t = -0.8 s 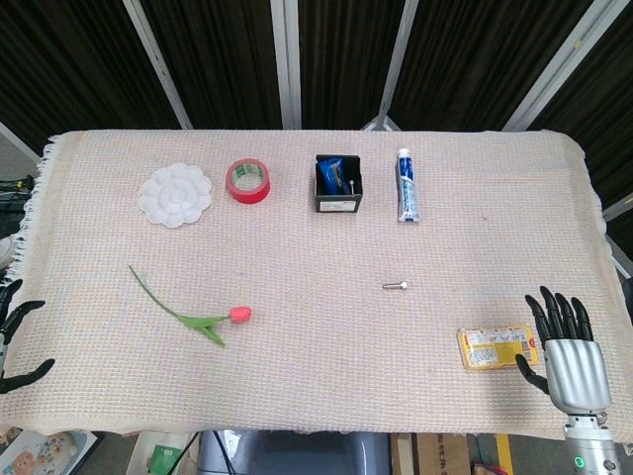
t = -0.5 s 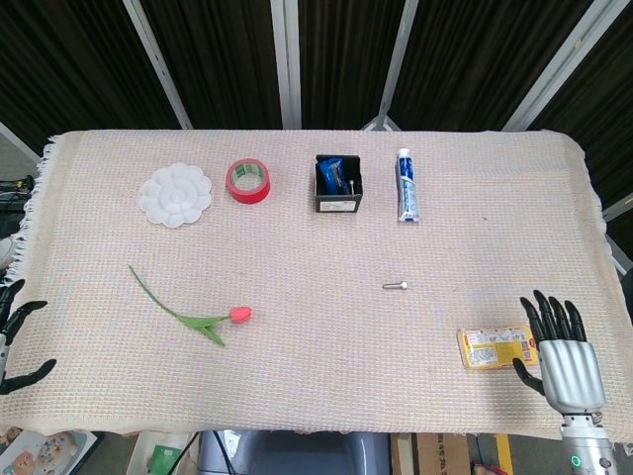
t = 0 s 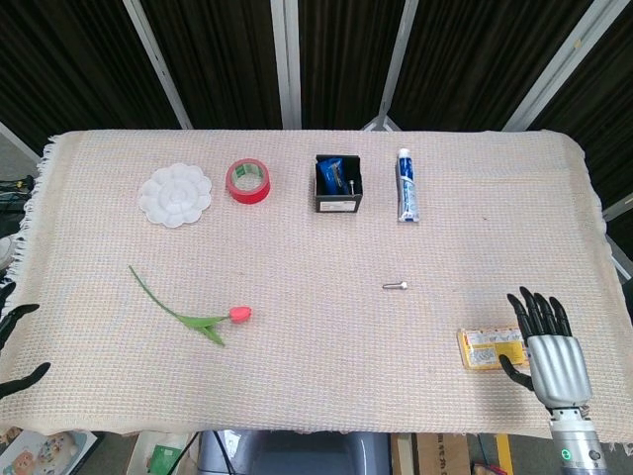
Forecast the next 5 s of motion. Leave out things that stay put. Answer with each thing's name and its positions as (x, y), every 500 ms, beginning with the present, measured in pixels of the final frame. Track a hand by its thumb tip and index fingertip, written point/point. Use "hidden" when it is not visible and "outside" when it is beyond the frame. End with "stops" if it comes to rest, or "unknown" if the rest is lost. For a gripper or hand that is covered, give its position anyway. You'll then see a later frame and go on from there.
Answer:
right robot hand: (500, 355)/(508, 294) (451, 322)/(447, 270) (413, 302)/(406, 263) (384, 291)/(380, 264) (387, 295)/(385, 273) (386, 295)/(385, 276) (386, 294)/(386, 279) (387, 292)/(389, 282) stops

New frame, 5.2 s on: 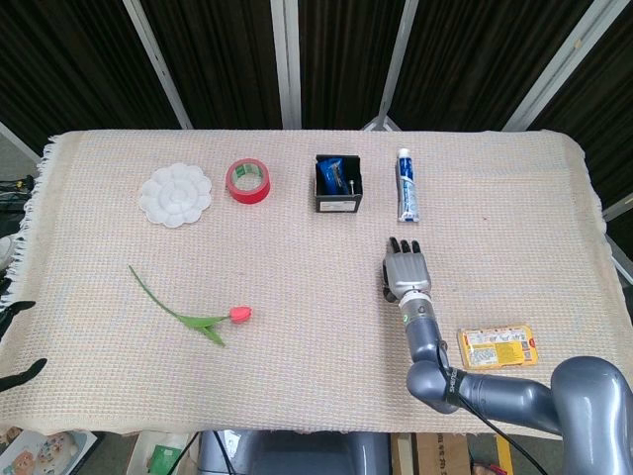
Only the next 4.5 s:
small silver bolt: (395, 286) hidden (380, 282) (374, 274) (373, 271) (371, 275) (372, 279) stops
right robot hand: (385, 289)/(387, 284) (384, 289)/(385, 284) (374, 285)/(376, 278) (368, 275)/(371, 268) (369, 273)/(371, 266) (367, 277)/(370, 270) (370, 282)/(372, 271) (377, 284)/(373, 256) (401, 284)/(399, 245) (458, 289)/(458, 238)

